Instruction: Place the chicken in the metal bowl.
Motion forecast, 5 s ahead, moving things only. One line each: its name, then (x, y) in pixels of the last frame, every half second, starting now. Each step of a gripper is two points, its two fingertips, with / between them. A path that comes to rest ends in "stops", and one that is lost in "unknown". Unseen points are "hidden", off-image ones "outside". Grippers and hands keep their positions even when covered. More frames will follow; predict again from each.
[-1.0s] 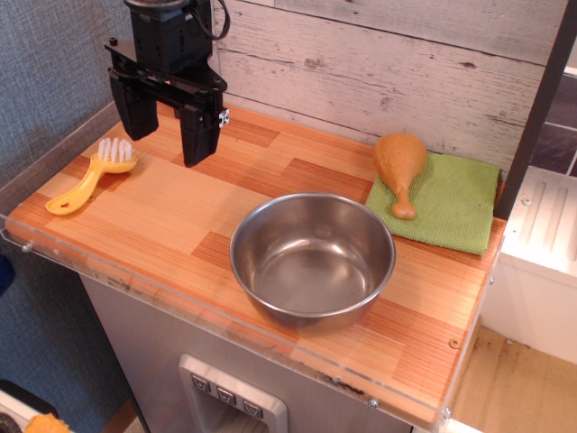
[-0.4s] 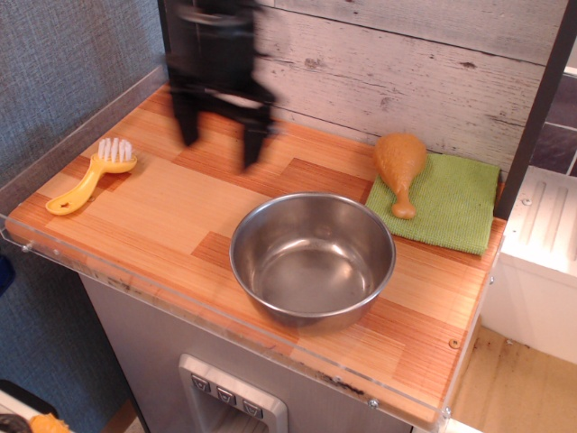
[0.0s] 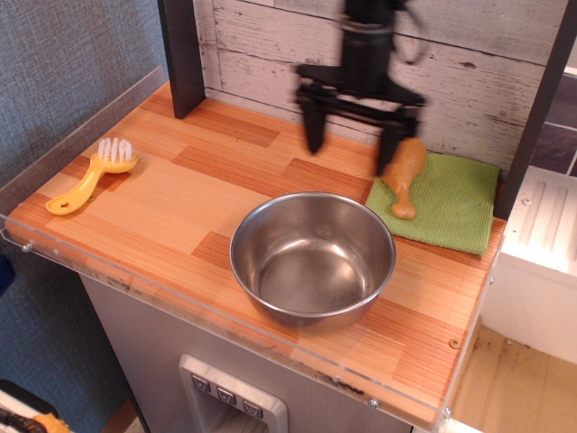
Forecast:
orange toy chicken drumstick: (400, 169) (397, 168) (395, 171) (394, 169) (384, 174) (380, 170) (376, 163) (371, 160) (381, 148) (393, 113) (345, 177)
green cloth: (436, 200) (436, 200) (436, 200) (434, 199) (435, 203) (436, 204) (437, 205) (435, 206) (422, 214) stops
black robot gripper: (314, 152)/(381, 174) (355, 185)/(422, 196) (347, 208)/(406, 226) (367, 215)/(400, 225) (359, 215)/(406, 230) (356, 189)/(413, 207) (347, 167)/(410, 186) (334, 177)/(387, 193) (343, 180)/(370, 189) (348, 153)/(378, 160) (296, 216)/(324, 227)

